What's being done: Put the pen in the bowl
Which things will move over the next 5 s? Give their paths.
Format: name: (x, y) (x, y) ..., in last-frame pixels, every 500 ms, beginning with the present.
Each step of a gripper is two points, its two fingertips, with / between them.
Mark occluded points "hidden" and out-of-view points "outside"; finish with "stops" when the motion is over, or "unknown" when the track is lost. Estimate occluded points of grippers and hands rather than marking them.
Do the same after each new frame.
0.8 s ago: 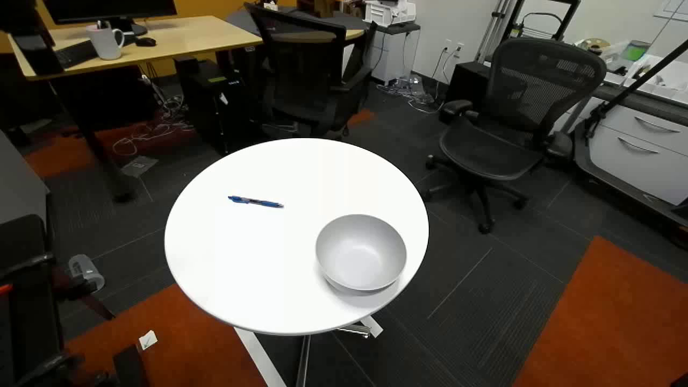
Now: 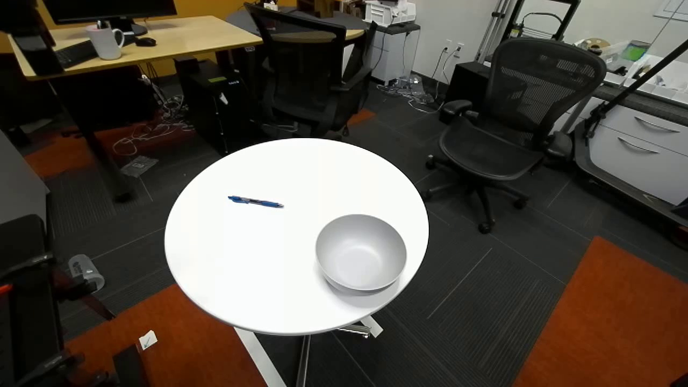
gripper: (58, 71)/(48, 45) (107, 99)/(111, 69) (169, 126)/(180, 97) (185, 156)/(201, 127) (202, 179)/(218, 152) (228, 192)/(243, 167) (241, 198)/(254, 174) (247, 204)/(260, 180) (253, 210)/(265, 186) (255, 214)/(267, 191) (263, 210)/(268, 200)

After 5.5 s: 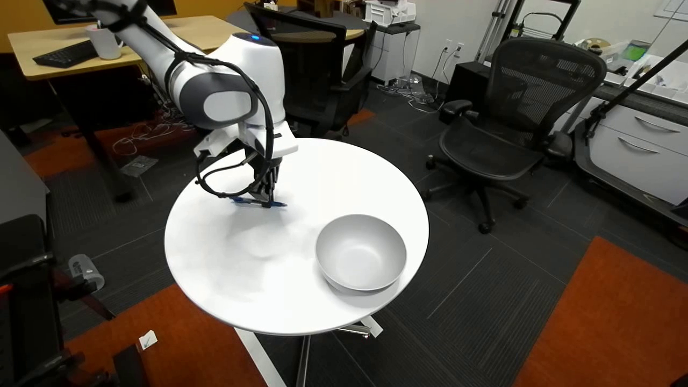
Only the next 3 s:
blue pen: (260, 202) (276, 177) (295, 169) (322, 190) (356, 217) (358, 256) (358, 260)
gripper: (268, 205)/(270, 202) (289, 175)/(291, 172) (304, 170)/(306, 166) (337, 194)/(339, 190) (368, 221)/(370, 217) (379, 235)/(385, 218) (378, 237)/(389, 207)

